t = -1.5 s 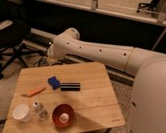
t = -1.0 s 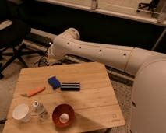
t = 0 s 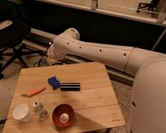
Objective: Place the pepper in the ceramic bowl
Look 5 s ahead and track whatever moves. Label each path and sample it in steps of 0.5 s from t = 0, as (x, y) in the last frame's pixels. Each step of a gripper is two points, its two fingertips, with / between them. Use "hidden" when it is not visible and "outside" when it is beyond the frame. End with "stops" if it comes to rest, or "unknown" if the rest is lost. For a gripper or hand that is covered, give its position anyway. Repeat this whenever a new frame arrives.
robot's right gripper: (51, 60)/(49, 60) (51, 60)/(49, 60) (51, 60)/(49, 60) (51, 60)/(49, 60) (48, 58)/(46, 58) (25, 56)/(23, 58) (8, 66)/(2, 71) (23, 61)/(8, 74) (28, 61)/(15, 76) (33, 66)/(21, 80) (36, 73)/(27, 89)

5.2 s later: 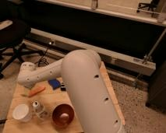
orange pepper: (34, 92) (34, 92) (35, 92) (35, 92) (35, 92) (38, 90) (40, 88) (41, 87) (39, 85) (38, 80) (36, 91)
robot's right gripper: (35, 78)/(27, 94) (31, 81)/(23, 97) (30, 78)/(20, 93) (33, 81)/(25, 97) (32, 83)/(25, 97) (33, 86)/(30, 93) (36, 85)/(33, 92) (36, 83)/(32, 91) (32, 80)/(28, 87) (29, 72)/(23, 80) (31, 81)/(22, 92)

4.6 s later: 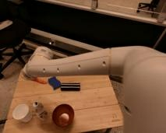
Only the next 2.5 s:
orange pepper: (38, 80) (36, 94) (41, 105) (55, 103) (59, 103) (61, 106)
robot's right gripper: (29, 72)/(23, 81) (32, 85)/(21, 96) (39, 91)/(27, 99) (56, 92)/(48, 99) (57, 91)/(49, 96) (60, 94)/(53, 99)

